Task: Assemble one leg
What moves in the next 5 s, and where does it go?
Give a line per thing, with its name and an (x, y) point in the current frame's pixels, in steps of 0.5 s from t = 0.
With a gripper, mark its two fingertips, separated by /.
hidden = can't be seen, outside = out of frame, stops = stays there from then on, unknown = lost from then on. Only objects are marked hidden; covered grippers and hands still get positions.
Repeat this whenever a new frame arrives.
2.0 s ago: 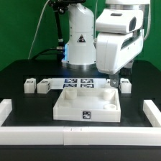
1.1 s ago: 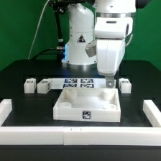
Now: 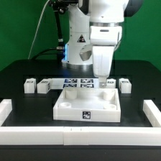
white square tabletop: (88, 104) (88, 104) (88, 104) (86, 105) (85, 105) (90, 107) (100, 110) (108, 112) (115, 114) (118, 115) (118, 115)
gripper: (100, 87)/(102, 79) (91, 94)/(93, 85) (91, 100)/(93, 90) (92, 96)/(93, 93) (92, 95)/(92, 94) (93, 95)/(93, 94) (104, 100)/(103, 99) (108, 101)/(107, 100) (115, 104)/(114, 103) (115, 105)/(114, 104) (116, 108)/(113, 101)

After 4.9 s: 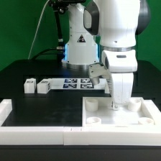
gripper: (115, 107)/(113, 102) (116, 110)/(112, 99) (116, 102)/(114, 92) (113, 86)/(113, 78) (109, 85)/(118, 79) (109, 82)/(127, 79) (113, 81)/(135, 80) (116, 81)/(137, 80) (115, 79)/(135, 78) (117, 79)/(136, 78) (117, 82)/(136, 81)

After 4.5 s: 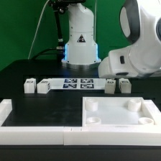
white table leg with tags: (125, 86) (125, 86) (125, 86) (125, 86) (125, 86) (125, 86) (124, 86) (125, 86) (125, 83) (125, 67) (129, 69)
white table leg with tags: (110, 86) (110, 86) (110, 86) (110, 86) (110, 86) (109, 86) (107, 86) stops
gripper: (117, 79)/(136, 78) (117, 82)/(136, 81) (118, 82)/(137, 81) (118, 82)/(137, 81) (120, 82)/(139, 81) (118, 84)/(137, 82) (117, 85)/(135, 84) (121, 84)/(131, 84) (122, 84)/(130, 83) (121, 64)/(130, 64) (124, 67)/(133, 67)

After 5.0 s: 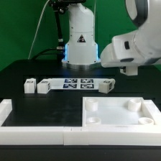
white table leg with tags: (129, 69) (131, 66) (142, 61) (143, 67) (147, 71) (149, 72) (149, 79) (152, 92) (151, 98) (150, 101) (149, 103)
gripper: (124, 67)/(133, 67) (125, 67)/(134, 66) (135, 60)/(144, 59) (133, 64)/(142, 63) (141, 70)/(151, 69) (141, 69)/(151, 68) (140, 78)/(151, 76) (143, 91)/(155, 90) (145, 95)/(156, 93) (142, 99)/(152, 98) (141, 105)/(151, 103)

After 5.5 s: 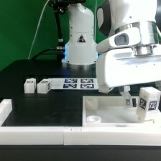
gripper: (136, 106)/(156, 102) (134, 105)/(158, 101) (136, 100)/(160, 96) (132, 99)/(156, 92) (136, 98)/(160, 91) (140, 98)/(155, 93) (141, 97)/(153, 94) (142, 95)/(156, 96) (143, 94)/(158, 98) (138, 95)/outside (136, 103)/(160, 97)

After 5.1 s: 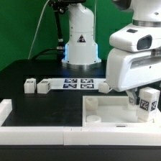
gripper: (137, 103)/(159, 96) (142, 102)/(153, 97) (142, 101)/(153, 98) (141, 101)/(155, 100) (142, 100)/(155, 102) (136, 98)/outside (136, 101)/outside (135, 105)/(160, 99) (142, 104)/(152, 101) (140, 103)/(153, 102) (139, 102)/(153, 104)

